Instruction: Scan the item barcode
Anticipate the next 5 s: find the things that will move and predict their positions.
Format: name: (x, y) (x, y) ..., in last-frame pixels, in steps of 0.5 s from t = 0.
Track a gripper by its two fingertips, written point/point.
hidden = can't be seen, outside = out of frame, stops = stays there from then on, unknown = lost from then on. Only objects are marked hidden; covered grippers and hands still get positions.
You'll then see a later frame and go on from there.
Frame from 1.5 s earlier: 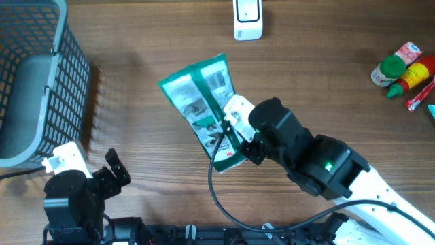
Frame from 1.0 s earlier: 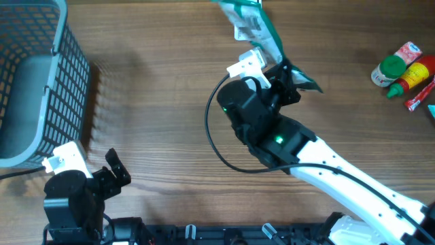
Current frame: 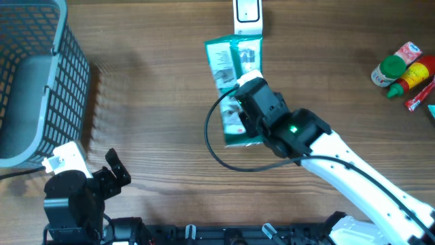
green 3M glove packet: (236, 91) (226, 105) (217, 120) (213, 126) (213, 127) (204, 107) (203, 100) (204, 98) (205, 96) (197, 80) (199, 72)
robot's left gripper: (73, 168)/(114, 151) (99, 146)/(135, 134) (172, 124)/(186, 123) (197, 123)/(202, 124) (200, 117)/(202, 117) (195, 96)/(195, 96) (187, 77)/(187, 77) (187, 78)/(187, 78) (191, 82)/(191, 82) (190, 85)/(190, 84) (190, 87)/(190, 81)
robot's right gripper: (256, 105)/(256, 105) (231, 128)/(232, 127) (230, 135)/(230, 135) (228, 135)/(228, 135) (230, 140)/(230, 140) (235, 126)/(258, 129) (245, 135)/(282, 120) (227, 155)/(266, 135) (191, 145)/(223, 122) (204, 119)/(233, 94) (231, 99)/(231, 98)

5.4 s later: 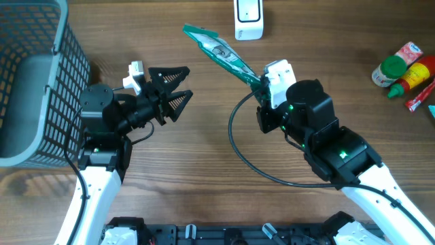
green 3M glove packet: (226, 57) (228, 84) (279, 56) (277, 36) (270, 25) (258, 29) (303, 29) (348, 30) (384, 32) (390, 39) (384, 50)
robot's left gripper: (190, 92)/(187, 71) (186, 90)/(184, 66) (183, 97)/(184, 72) (181, 103)/(183, 77) (175, 100)/(181, 76) (171, 98)/(178, 74) (172, 102)/(178, 77) stops
robot's right gripper: (255, 91)/(256, 90) (263, 108)/(264, 108) (277, 83)/(277, 83) (275, 44)/(275, 44) (271, 33)/(271, 33) (257, 48)/(257, 48) (292, 34)/(292, 35) (359, 43)/(360, 43) (364, 66)/(390, 78) (394, 28)/(433, 47) (392, 60)/(424, 78)

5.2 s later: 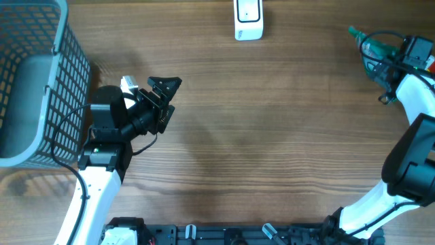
green 3M glove packet: (378, 56) (395, 53) (412, 51) (426, 53) (428, 73) (416, 86) (390, 114) (357, 149) stops
robot's right gripper: (383, 73)/(411, 92) outside outside (401, 99)/(416, 128) outside outside outside (429, 12)/outside (348, 54)/(362, 76) (327, 73)/(359, 71) (309, 125)/(353, 98)

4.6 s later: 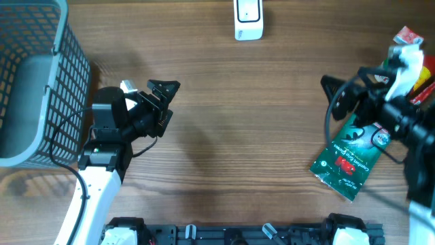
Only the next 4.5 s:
robot's left gripper: (170, 111)/(177, 85) (170, 111)/(177, 85) (170, 111)/(177, 85) (170, 111)/(177, 85) (165, 107)/(175, 83) (115, 120)/(147, 114) (111, 127)/(143, 122) (116, 132)/(150, 128) stops
robot's right gripper: (324, 79)/(358, 69) (304, 133)/(346, 108) (298, 133)/(333, 120) (302, 131)/(336, 122) stops

